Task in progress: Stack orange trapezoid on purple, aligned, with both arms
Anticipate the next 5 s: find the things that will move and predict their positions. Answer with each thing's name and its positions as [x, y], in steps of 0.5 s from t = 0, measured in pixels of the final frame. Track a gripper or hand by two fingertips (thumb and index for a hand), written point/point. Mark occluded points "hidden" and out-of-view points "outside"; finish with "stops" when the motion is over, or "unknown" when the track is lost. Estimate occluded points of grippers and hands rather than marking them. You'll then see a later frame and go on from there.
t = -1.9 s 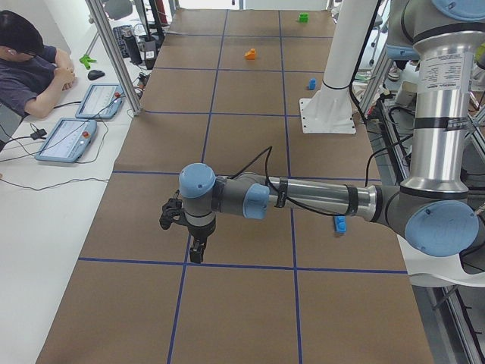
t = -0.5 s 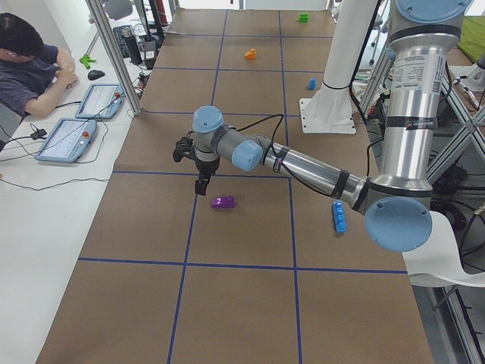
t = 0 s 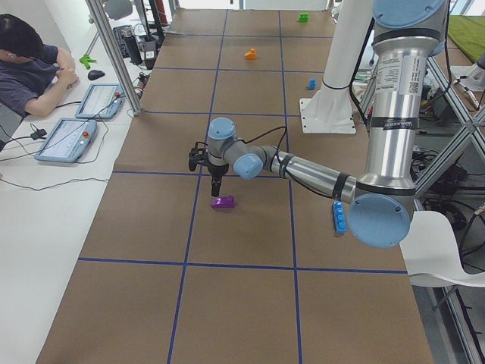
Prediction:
purple trapezoid block: [223, 202] [223, 202] [223, 202] [223, 202] [222, 197] [222, 191] [221, 169] [221, 138] [219, 120] [217, 110] [219, 110]
hand on the left: [70, 73]/[77, 79] [70, 73]/[77, 79] [70, 73]/[77, 79] [70, 73]/[77, 79] [63, 65]/[70, 70] [54, 55]/[61, 58] [40, 53]/[46, 52] [23, 56]/[26, 51] stops
robot's left gripper: [215, 196]/[217, 178] [216, 208]/[219, 190] [218, 211]/[221, 193] [221, 211]/[224, 193] [225, 211]/[228, 195] [226, 202]/[227, 196] [223, 175]/[225, 169] [222, 141]/[225, 136] [219, 117]/[223, 113] [218, 113]/[221, 109] [222, 113]/[225, 109]

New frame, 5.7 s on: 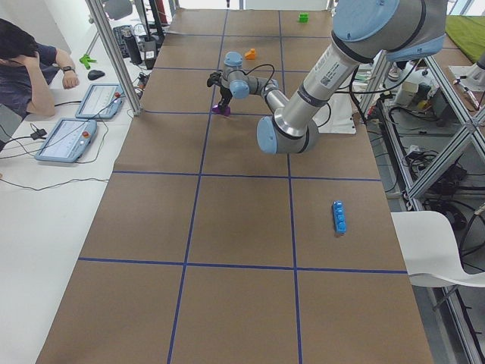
robot's left gripper: [222, 112]/[225, 108] [217, 110]/[224, 99] [206, 97]/[212, 85] [200, 96]/[207, 84] [200, 101]/[207, 89] [200, 103]/[207, 91] [200, 104]/[207, 92] [200, 104]/[207, 92] [200, 103]/[207, 91] [200, 103]/[207, 91] [197, 108]/[205, 96]
robot's right gripper: [229, 8]/[229, 2] [228, 7]/[228, 1] [232, 11]/[232, 5] [241, 32]/[242, 27] [248, 47]/[248, 41] [250, 55]/[250, 48] [250, 57]/[250, 50] [252, 58]/[252, 52] [252, 58]/[252, 54] [249, 58]/[249, 56] [228, 61]/[229, 58]

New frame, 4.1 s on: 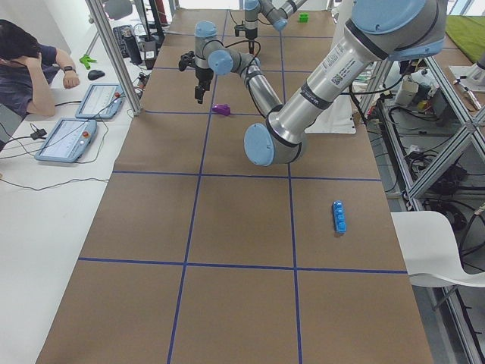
orange trapezoid block: [250, 54] hidden hidden hidden [221, 96] [221, 97] [222, 99] [222, 101] stops
robot's left gripper: [200, 103]/[207, 91] [200, 103]/[207, 91] [197, 109]/[204, 97] [187, 130]/[196, 117] [174, 160]/[187, 146] [172, 170]/[186, 156] stops
robot's right gripper: [252, 58]/[252, 54] [248, 58]/[248, 56] [225, 62]/[226, 59] [213, 76]/[215, 73] [217, 96]/[221, 93] [220, 101]/[224, 98] [221, 103]/[225, 100] stops

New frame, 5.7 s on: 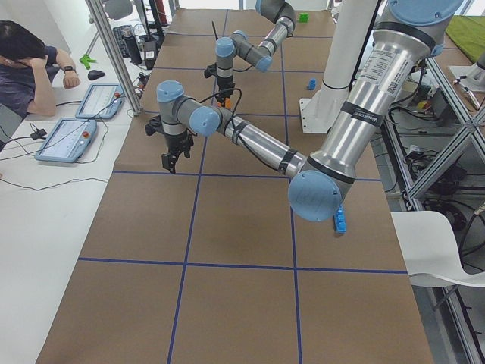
robot's left gripper: [174, 172]/[187, 158] [174, 173]/[187, 159] [174, 173]/[187, 159] [174, 173]/[187, 159] [173, 173]/[187, 159] [171, 183]/[186, 167] [178, 218]/[193, 199] [192, 244]/[206, 223] [194, 257]/[205, 232] [198, 262]/[209, 237] [199, 264]/[211, 238]
robot's right gripper: [223, 106]/[227, 103] [223, 106]/[227, 103] [224, 107]/[227, 104] [222, 108]/[228, 102] [217, 102]/[226, 94] [218, 68]/[224, 62] [225, 31]/[226, 24] [235, 17]/[234, 11] [241, 16]/[241, 10] [242, 16]/[243, 10] [241, 10]/[242, 5]

